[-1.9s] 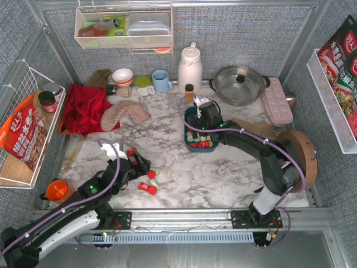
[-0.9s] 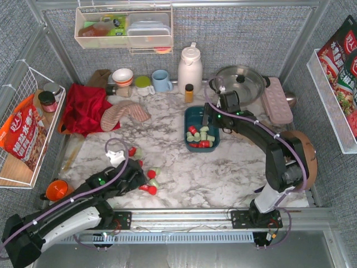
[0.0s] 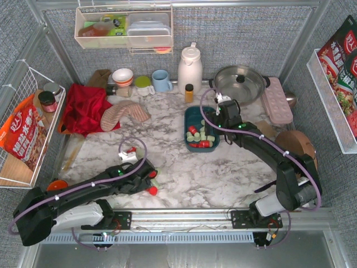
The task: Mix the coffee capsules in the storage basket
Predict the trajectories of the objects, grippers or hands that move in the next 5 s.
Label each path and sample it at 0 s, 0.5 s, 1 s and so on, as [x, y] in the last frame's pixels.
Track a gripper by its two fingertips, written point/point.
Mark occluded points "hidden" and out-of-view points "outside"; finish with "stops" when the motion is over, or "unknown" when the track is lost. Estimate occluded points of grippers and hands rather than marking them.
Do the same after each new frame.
red coffee capsule: hidden hidden hidden hidden hidden hidden [175, 146] hidden hidden hidden [211, 132]
robot's left gripper: [139, 189]/[151, 184] [139, 190]/[151, 188] [139, 188]/[152, 189] [142, 179]/[153, 179] [157, 150]/[168, 153] [171, 141]/[180, 147] [176, 143]/[184, 151] [171, 143]/[180, 150] [163, 138]/[179, 150] [146, 159]/[164, 161] [147, 188]/[165, 187]
robot's right gripper: [206, 127]/[222, 125] [205, 128]/[221, 125] [204, 128]/[220, 126] [201, 129]/[217, 126] [188, 138]/[201, 131] [181, 144]/[189, 137] [173, 148]/[179, 141] [171, 147]/[173, 143] [177, 142]/[181, 139] [199, 125]/[209, 122] [199, 126]/[212, 122]

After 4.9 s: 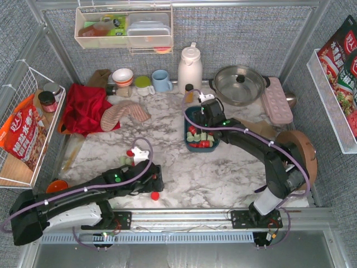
red coffee capsule: [155, 195] [155, 197] hidden hidden [172, 151] [173, 150] hidden [145, 147] [144, 148] hidden hidden
robot's left gripper: [146, 186]/[164, 185] [149, 194]/[163, 193] [154, 193]/[162, 193] [163, 163]/[170, 165] [173, 146]/[180, 152] [173, 148]/[179, 154] [170, 148]/[178, 155] [154, 141]/[172, 153] [124, 155]/[143, 151] [136, 151]/[148, 150] [141, 150]/[151, 149]
robot's right gripper: [198, 125]/[212, 121] [197, 127]/[211, 123] [197, 127]/[211, 123] [190, 131]/[203, 126] [176, 148]/[185, 140] [172, 153]/[179, 145] [173, 152]/[175, 150] [174, 146]/[177, 144] [175, 141]/[181, 137] [184, 145]/[191, 140] [184, 146]/[191, 141]

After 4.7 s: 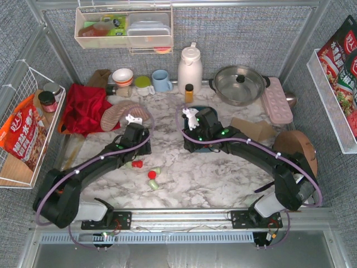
red coffee capsule: [152, 174] [152, 174] [152, 174] [152, 174] [152, 174] [152, 174] [152, 174] [152, 174] hidden hidden [155, 148]
robot's left gripper: [139, 148]/[151, 147] [143, 148]/[152, 148] [147, 147]/[152, 148] [164, 147]/[169, 150] [173, 144]/[177, 149] [174, 144]/[178, 149] [158, 140]/[174, 151] [143, 164]/[161, 166] [145, 175]/[158, 175] [151, 171]/[158, 171] [153, 149]/[160, 153]
robot's right gripper: [184, 146]/[191, 141] [184, 146]/[191, 141] [183, 147]/[190, 141] [175, 145]/[185, 139] [169, 147]/[178, 141] [170, 146]/[174, 144] [184, 133]/[190, 131] [197, 132]/[208, 127] [197, 132]/[209, 127] [195, 132]/[206, 127] [173, 139]/[186, 132]

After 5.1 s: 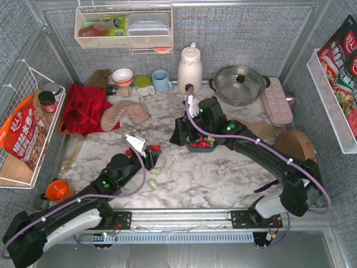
red coffee capsule: [155, 148] [161, 143] hidden hidden [196, 125] [191, 123] hidden hidden hidden hidden [191, 123]
pale green coffee capsule: [156, 171] [156, 171] [156, 171] [156, 171] hidden hidden hidden [165, 153] [168, 155] hidden hidden
robot's left gripper: [154, 147]/[161, 150] [166, 141]/[173, 147] [160, 135]/[176, 149] [144, 153]/[162, 156] [148, 167]/[165, 166] [150, 172]/[161, 172] [157, 161]/[166, 162] [163, 149]/[170, 155] [166, 150]/[174, 157] [157, 149]/[173, 160] [149, 173]/[165, 180]
robot's right gripper: [171, 140]/[182, 133] [162, 146]/[173, 139] [165, 144]/[170, 141] [194, 124]/[202, 122] [199, 120]/[211, 117] [197, 122]/[210, 119] [187, 126]/[199, 123] [167, 146]/[175, 140] [163, 154]/[169, 150] [173, 143]/[177, 142] [198, 118]/[211, 115]

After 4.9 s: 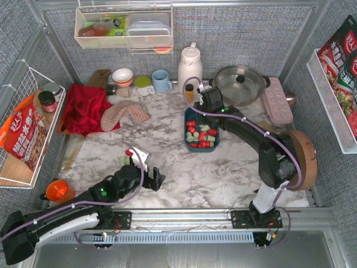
robot's left gripper: [150, 168]/[165, 176] [148, 176]/[165, 181] [145, 183]/[163, 189] [148, 180]/[163, 187] [149, 182]/[160, 187] [152, 181]/[161, 185] [165, 162]/[174, 168] [174, 150]/[183, 158] [175, 150]/[184, 158] [162, 147]/[179, 159] [137, 155]/[155, 155]
robot's right gripper: [197, 119]/[204, 117] [199, 120]/[214, 117] [195, 125]/[210, 122] [194, 127]/[208, 124] [193, 127]/[207, 124] [193, 128]/[207, 125] [185, 135]/[198, 131] [177, 154]/[185, 148] [175, 157]/[179, 154] [182, 147]/[186, 145] [197, 117]/[205, 115]

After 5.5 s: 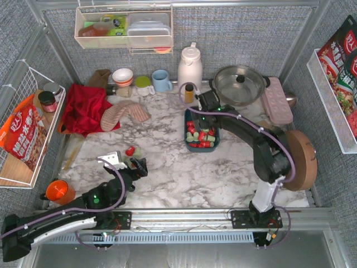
red coffee capsule: hidden hidden hidden hidden hidden [171, 152] [176, 152] hidden [185, 145] [190, 136] [194, 126]
robot's left gripper: [127, 162]/[145, 158] [128, 167]/[146, 161] [132, 164]/[146, 159] [136, 163]/[147, 160] [143, 162]/[153, 160] [166, 150]/[175, 155] [174, 147]/[182, 154] [176, 146]/[184, 153] [164, 140]/[181, 151] [127, 159]/[145, 154] [119, 160]/[133, 155]
robot's right gripper: [196, 126]/[209, 123] [209, 124]/[229, 122] [216, 125]/[232, 126] [211, 126]/[224, 126] [207, 126]/[219, 125] [181, 137]/[191, 133] [173, 149]/[179, 146] [174, 150]/[176, 149] [181, 141]/[185, 140] [202, 121]/[206, 119] [202, 123]/[210, 120]

